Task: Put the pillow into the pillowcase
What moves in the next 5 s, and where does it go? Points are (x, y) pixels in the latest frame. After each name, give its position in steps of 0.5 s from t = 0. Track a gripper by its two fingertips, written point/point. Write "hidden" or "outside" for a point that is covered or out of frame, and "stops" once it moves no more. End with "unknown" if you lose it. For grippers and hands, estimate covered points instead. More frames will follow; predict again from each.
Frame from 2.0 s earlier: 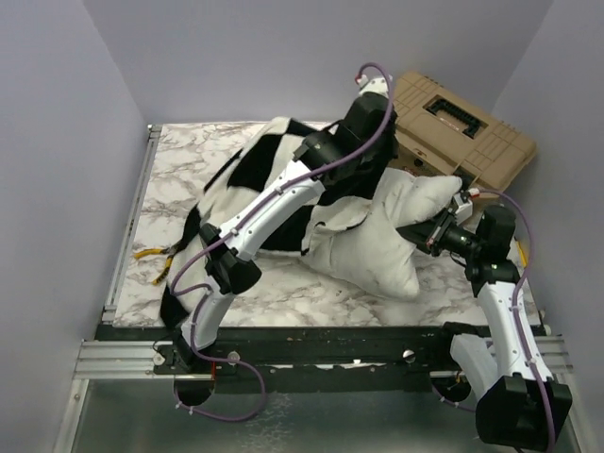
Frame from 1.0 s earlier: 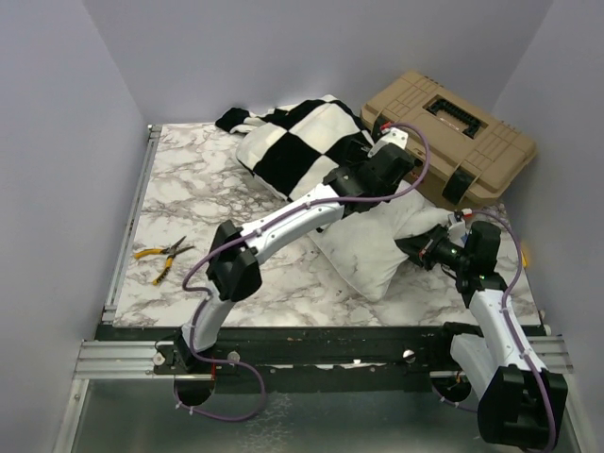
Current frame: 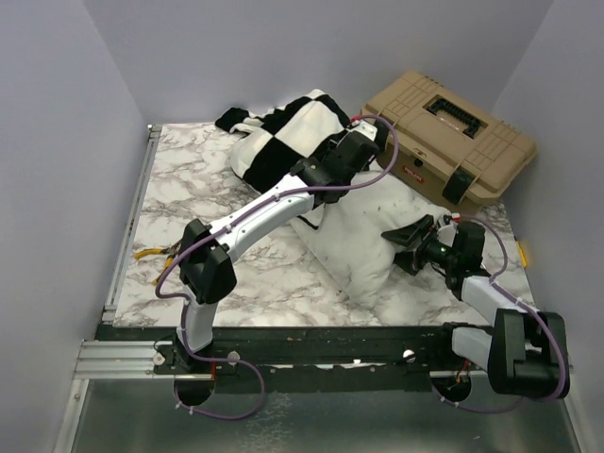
white pillow: (347, 213) (342, 210) (344, 212) (339, 212) (340, 223) (370, 224) (387, 236) (392, 250) (391, 251) stops
black and white checkered pillowcase: (291, 146) (279, 151) (282, 150) (293, 160) (287, 178) (288, 179) (289, 179) (291, 179) (291, 179) (293, 179) (296, 176)
robot's left gripper: (331, 170)/(331, 170) (306, 152)/(306, 152) (319, 169)/(319, 169) (386, 217)/(386, 217) (418, 214)/(418, 214) (358, 195)/(358, 195) (353, 192)/(353, 192) (362, 178)/(362, 178) (379, 169)/(379, 169) (380, 174)/(380, 174) (387, 167)/(387, 167)
robot's right gripper: (385, 233)/(389, 254) (388, 231)/(388, 231) (386, 239)/(398, 257) (373, 233)/(373, 233) (368, 227)/(367, 227) (393, 213)/(395, 216) (413, 224)/(439, 236) (417, 204)/(447, 211) (347, 220)/(367, 223) (323, 217)/(340, 218) (326, 215)/(326, 215)

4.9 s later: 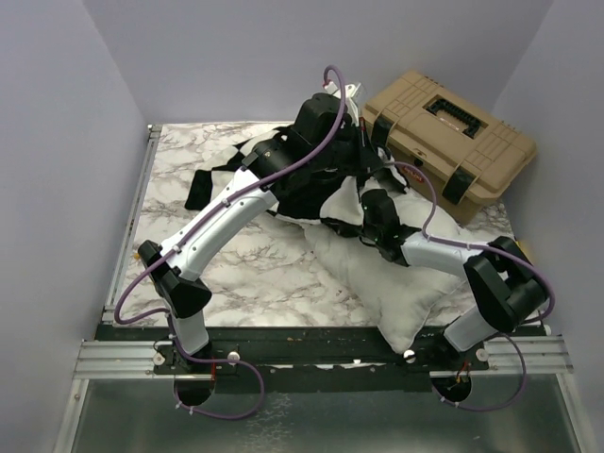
white pillow: (389, 251) (377, 257) (379, 257) (379, 256) (378, 255) (377, 253) (376, 245) (369, 242) stops
black and white checkered pillowcase: (294, 177) (302, 170) (302, 181) (299, 179) (295, 177) (290, 177) (278, 185) (262, 208) (255, 215) stops
robot's left gripper: (383, 163)/(383, 163) (394, 183)/(400, 184) (255, 195)/(291, 201) (251, 243)/(278, 243) (277, 216)/(284, 216) (278, 193)/(278, 193) (301, 242)/(301, 242) (330, 267)/(330, 267) (329, 235)/(354, 255) (310, 235)/(339, 253) (306, 229)/(306, 229)
robot's right gripper: (328, 220)/(328, 220) (318, 202)/(318, 202) (310, 214)/(310, 214) (313, 207)/(313, 207) (315, 204)/(315, 204) (316, 199)/(316, 199) (320, 186)/(320, 186) (300, 207)/(300, 207) (304, 219)/(304, 219) stops

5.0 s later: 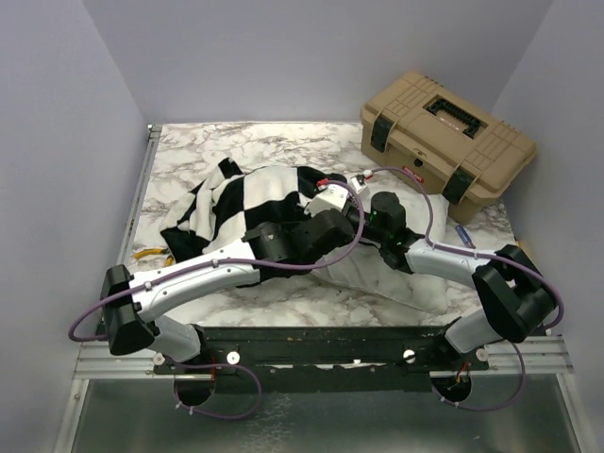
white pillow: (364, 243) (359, 247) (353, 251) (353, 253) (353, 254) (358, 257) (365, 262) (373, 266) (374, 265) (369, 265) (367, 265)
black and white checkered pillowcase: (255, 217) (250, 236) (254, 252) (262, 256) (269, 261) (272, 254) (272, 240) (272, 227) (270, 228) (258, 237) (255, 237)
robot's left gripper: (307, 229)/(307, 229) (357, 255)/(357, 255) (348, 257)/(369, 275) (277, 176)/(317, 176) (278, 195)/(299, 194) (318, 178)/(318, 178) (337, 195)/(337, 195) (314, 193)/(314, 193) (304, 196)/(304, 196) (296, 181)/(322, 191) (329, 179)/(354, 203)
robot's right gripper: (304, 221)/(304, 221) (293, 229)/(293, 229) (302, 252)/(302, 252) (308, 259)/(308, 259) (308, 261)/(308, 261) (309, 263)/(309, 263) (312, 256)/(322, 258) (347, 212)/(373, 213) (368, 199)/(392, 204) (343, 211)/(350, 211) (347, 207)/(357, 206)

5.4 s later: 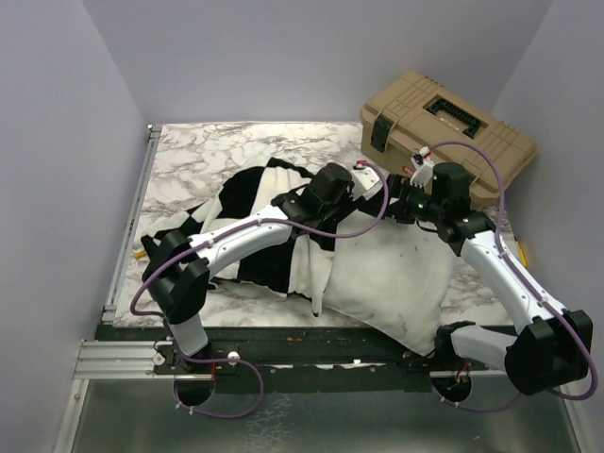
black and white checkered pillowcase: (255, 234) (260, 234) (260, 238) (258, 240) (260, 240) (272, 235) (284, 231) (287, 232) (287, 244) (285, 247) (283, 237)
robot's left gripper: (329, 189)/(342, 205) (337, 185)/(337, 185) (313, 148)/(313, 148) (313, 167)/(313, 167) (396, 199)/(396, 199) (492, 247)/(492, 247) (427, 252)/(427, 252) (375, 229)/(408, 252) (303, 154)/(342, 153) (311, 179)/(311, 179) (373, 178)/(373, 178)
robot's right gripper: (362, 206)/(381, 210) (367, 201)/(390, 206) (347, 191)/(363, 194) (303, 205)/(305, 206) (306, 194)/(306, 194) (325, 182)/(325, 182) (342, 189)/(342, 189) (334, 199)/(334, 199) stops

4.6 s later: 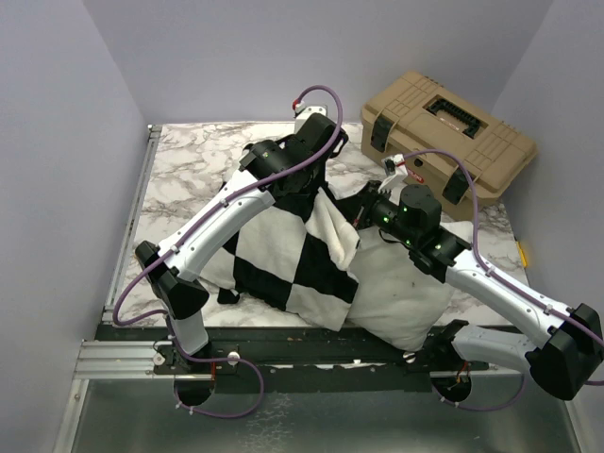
white pillow: (368, 268) (370, 268) (370, 268) (370, 268) (370, 268) (369, 265) (362, 250) (361, 245) (373, 250) (380, 253) (374, 257)
black and white checkered pillowcase: (285, 247) (282, 235) (281, 232) (281, 232) (281, 232) (286, 227) (301, 189) (309, 185) (289, 204) (287, 212) (281, 216)
robot's left gripper: (313, 177)/(313, 177) (407, 179)/(407, 179) (358, 180)/(392, 186) (299, 175)/(338, 177) (314, 183)/(314, 183) (343, 174)/(343, 174) (402, 171)/(402, 171) (381, 213)/(381, 213) (340, 210)/(340, 210) (334, 204)/(334, 204) (330, 198)/(330, 198)
robot's right gripper: (331, 203)/(331, 203) (332, 198)/(332, 198) (334, 200)/(334, 200) (336, 200)/(336, 200) (335, 200)/(335, 200) (325, 193)/(325, 193) (341, 162)/(341, 162) (341, 166)/(341, 166) (321, 168)/(334, 176) (350, 167)/(378, 166) (310, 187)/(310, 187)

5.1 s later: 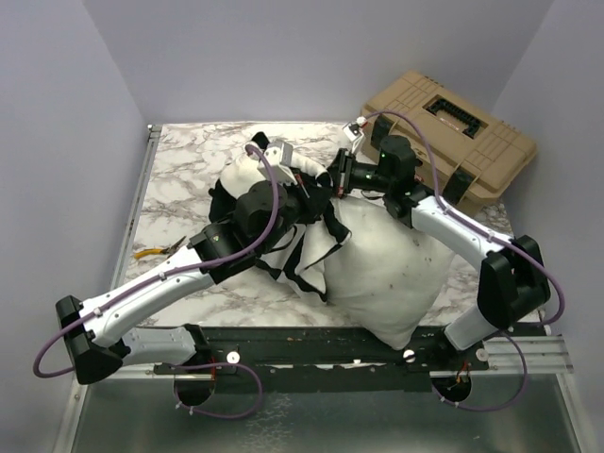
white pillow: (372, 259) (350, 247) (360, 220) (419, 213) (396, 243) (374, 273) (366, 272) (364, 272) (364, 272) (366, 270) (368, 268)
black and white checkered pillowcase: (279, 217) (280, 225) (294, 194) (309, 197) (311, 216) (290, 227) (288, 228) (287, 229) (274, 228) (253, 223) (247, 226)
robot's left gripper: (332, 192)/(332, 192) (402, 175)/(402, 175) (395, 205)/(395, 205) (370, 196)/(370, 196) (311, 218)/(339, 218) (276, 226)/(311, 226) (280, 183)/(316, 190) (309, 177)/(311, 178) (208, 152)/(210, 151) (191, 174)/(220, 164) (301, 205)/(327, 213)
robot's right gripper: (303, 188)/(303, 188) (306, 167)/(306, 167) (326, 154)/(326, 154) (357, 134)/(357, 134) (328, 221)/(330, 220) (317, 228)/(335, 220) (332, 253)/(353, 254) (331, 257)/(350, 258) (327, 259)/(346, 261) (325, 241)/(346, 242) (342, 218)/(362, 223)

